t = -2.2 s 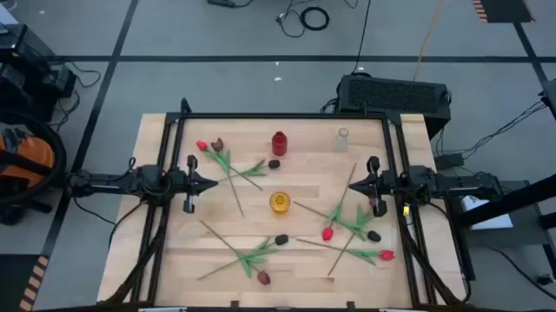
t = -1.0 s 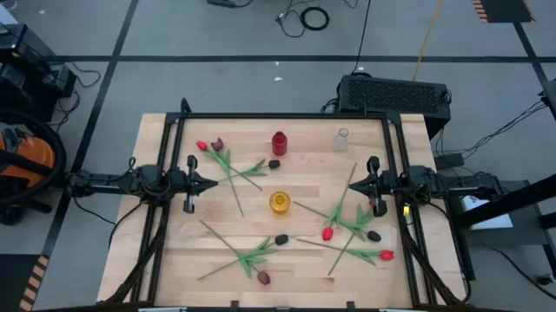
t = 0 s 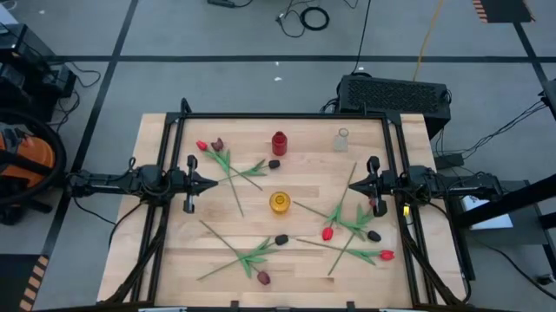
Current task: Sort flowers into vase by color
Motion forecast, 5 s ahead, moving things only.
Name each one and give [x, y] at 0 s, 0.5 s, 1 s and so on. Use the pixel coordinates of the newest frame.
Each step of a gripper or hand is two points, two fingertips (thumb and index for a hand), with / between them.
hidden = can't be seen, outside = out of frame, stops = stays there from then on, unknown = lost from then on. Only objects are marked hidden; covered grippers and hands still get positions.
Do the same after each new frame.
robot's left gripper: [218, 184]/[218, 185] [218, 184]/[218, 185] [218, 184]/[218, 185] [218, 184]/[218, 185] [218, 184]/[218, 185] [218, 184]/[218, 185] [218, 183]/[218, 184] [218, 183]/[218, 183] [217, 179]/[217, 179] [215, 165]/[215, 165] [236, 157]/[236, 158]
robot's right gripper: [349, 186]/[349, 186] [349, 186]/[349, 186] [349, 186]/[349, 186] [349, 186]/[349, 186] [349, 186]/[349, 186] [352, 178]/[352, 178] [362, 153]/[362, 153] [335, 163]/[335, 163] [328, 184]/[328, 184] [325, 188]/[326, 184] [324, 188]/[326, 179]

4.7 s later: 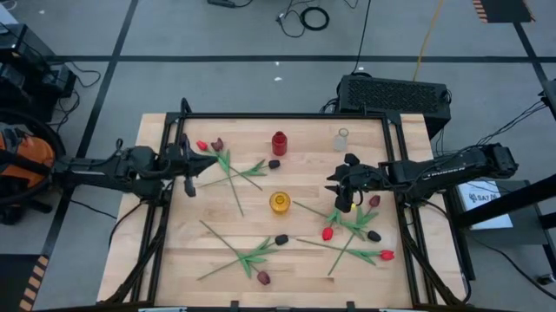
red tulip: [337, 206] [337, 206] [337, 206] [337, 206] [337, 206] [337, 206] [337, 206] [338, 206] [334, 203] [321, 198] [310, 180]
human hand: outside outside outside outside outside outside outside outside outside [38, 115]/[45, 120] [123, 32]/[132, 37]
robot's left gripper: [221, 159]/[221, 159] [240, 160]/[240, 161] [241, 171]/[241, 172] [241, 180]/[241, 181] [240, 183]/[240, 184] [239, 184]/[239, 185] [239, 184]/[239, 185] [239, 184]/[239, 185] [239, 184]/[239, 185] [240, 182]/[240, 183] [246, 176]/[246, 177]
robot's right gripper: [324, 187]/[326, 180] [322, 187]/[325, 177] [327, 194]/[328, 184] [336, 206]/[335, 196] [341, 210]/[340, 200] [342, 206]/[339, 196] [342, 205]/[340, 198] [344, 207]/[341, 200] [342, 203]/[342, 203] [330, 199]/[330, 199] [309, 182]/[309, 182]

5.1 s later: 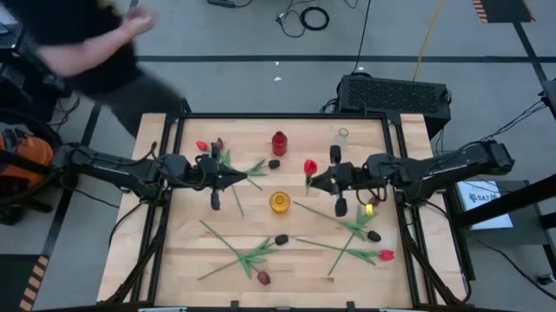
red tulip: [308, 176] [295, 179] [297, 178] [297, 178] [297, 177] [296, 173] [296, 171] [297, 169] [297, 169] [300, 167] [318, 144]
robot's left gripper: [248, 175]/[248, 176] [256, 170]/[256, 179] [267, 178]/[267, 187] [288, 194]/[287, 205] [295, 188]/[295, 205] [297, 186]/[297, 195] [297, 187]/[297, 188] [297, 185]/[297, 186] [297, 186]/[297, 186] [297, 184]/[297, 188] [290, 180]/[291, 189]
robot's right gripper: [305, 182]/[305, 182] [292, 188]/[292, 187] [293, 187]/[293, 186] [292, 185]/[292, 185] [293, 185]/[292, 184] [293, 178]/[293, 177] [292, 181]/[293, 176] [296, 184]/[297, 175] [295, 182]/[295, 177] [295, 180]/[295, 179] [318, 156]/[318, 156]

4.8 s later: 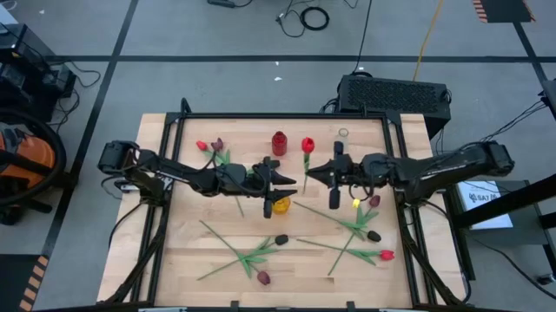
red tulip: [307, 162] [335, 117] [346, 96] [344, 97] [342, 104] [341, 108] stops
robot's left gripper: [295, 182]/[296, 191] [281, 176]/[282, 185] [273, 173]/[275, 182] [274, 173]/[275, 182] [274, 173]/[275, 182] [274, 173]/[275, 182] [272, 175]/[273, 184] [249, 184]/[251, 192] [237, 177]/[242, 183] [219, 169]/[226, 174] [203, 156]/[211, 159]
robot's right gripper: [306, 171]/[306, 171] [339, 119]/[339, 119] [343, 105]/[343, 105] [343, 107]/[343, 107] [339, 113]/[340, 113] [344, 120]/[350, 117] [346, 135]/[355, 129] [333, 177]/[337, 167] [332, 186]/[335, 176] stops

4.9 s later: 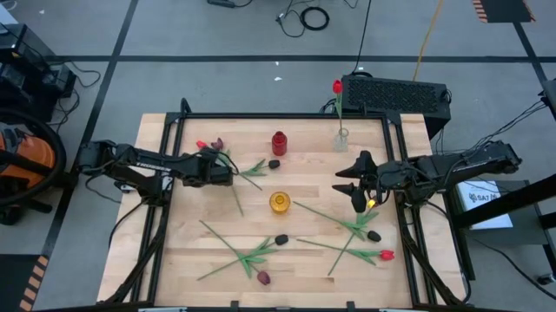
red tulip: [225, 163] [225, 163] [225, 163] [224, 163] [220, 165] [215, 167] [212, 164] [211, 141] [224, 145] [247, 168] [271, 179]
robot's left gripper: [205, 161]/[213, 164] [199, 156]/[207, 157] [205, 155]/[212, 154] [201, 154]/[209, 151] [205, 155]/[212, 152] [203, 154]/[206, 153] [202, 148]/[203, 148] [201, 121]/[202, 120] [227, 105]/[227, 106] [252, 150]/[252, 151] [278, 164]/[278, 165]
robot's right gripper: [332, 187]/[335, 176] [332, 186]/[335, 176] [332, 186]/[335, 175] [332, 187]/[335, 176] [332, 187]/[335, 176] [333, 187]/[336, 176] [333, 187]/[336, 176] [333, 187]/[336, 176] [324, 192]/[325, 180] [294, 205]/[293, 191] [276, 210]/[276, 196]

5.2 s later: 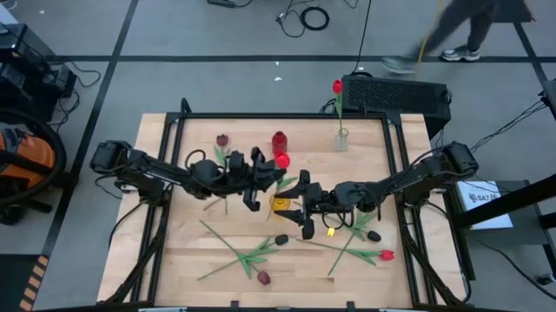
red tulip: [279, 185] [279, 185] [279, 185] [280, 185] [281, 185] [283, 188] [295, 186] [321, 166] [353, 126] [369, 106] [368, 104]
robot's left gripper: [286, 171]/[286, 172] [286, 172]/[285, 173] [286, 173]/[286, 174] [286, 173]/[286, 173] [288, 174]/[288, 175] [289, 173]/[288, 178] [291, 173]/[288, 193] [292, 176]/[291, 198] [284, 181]/[284, 203] stops
robot's right gripper: [274, 210]/[274, 196] [279, 213]/[278, 199] [281, 210]/[281, 195] [276, 207]/[277, 193] [275, 200]/[276, 195] [276, 199]/[276, 199] [288, 194]/[288, 194] [318, 173]/[318, 173] [348, 132]/[348, 132] [362, 112]/[362, 112] [360, 112]/[360, 112]

